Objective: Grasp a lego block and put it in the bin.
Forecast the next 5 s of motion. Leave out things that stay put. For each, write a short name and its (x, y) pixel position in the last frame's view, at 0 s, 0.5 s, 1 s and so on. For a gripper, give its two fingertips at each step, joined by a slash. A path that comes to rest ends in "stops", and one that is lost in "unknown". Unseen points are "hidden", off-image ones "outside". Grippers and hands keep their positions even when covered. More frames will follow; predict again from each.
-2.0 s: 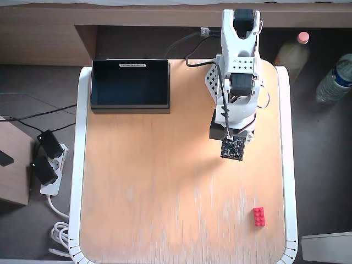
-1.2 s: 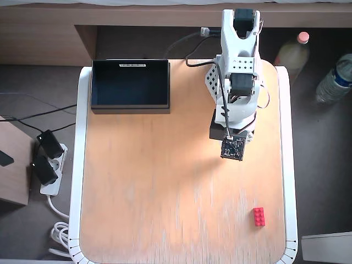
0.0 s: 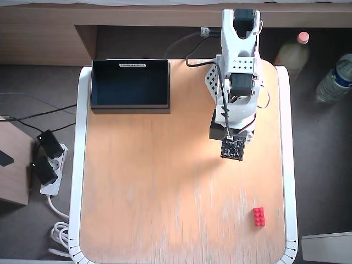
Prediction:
gripper: (238, 197)/(238, 197) (238, 198)/(238, 198) (236, 197)/(236, 197) (237, 213)/(237, 213) (239, 238)/(239, 238) (273, 255)/(273, 254) outside outside outside stops

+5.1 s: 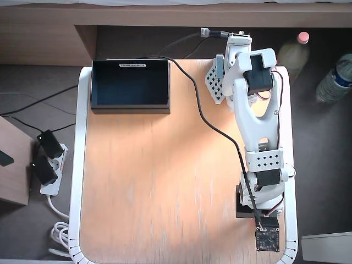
red lego block: (259, 217) (259, 217) (257, 217) hidden hidden (151, 132) (135, 88) (132, 75) (119, 78) (119, 83) (131, 101)
gripper: outside outside outside outside (169, 251)/(169, 249) (92, 163)/(94, 163) (56, 79)/(59, 81) (48, 58)/(51, 61) (37, 63)/(40, 65) (35, 62)/(41, 66) (35, 68)/(43, 74)

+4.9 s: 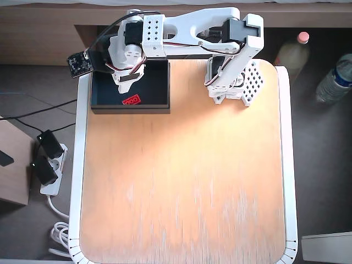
gripper: (35, 64)/(44, 70) (51, 103)/(53, 105) (143, 149)/(143, 149) (227, 186)/(227, 186) (232, 186)/(232, 186) (230, 196)/(230, 196) stops

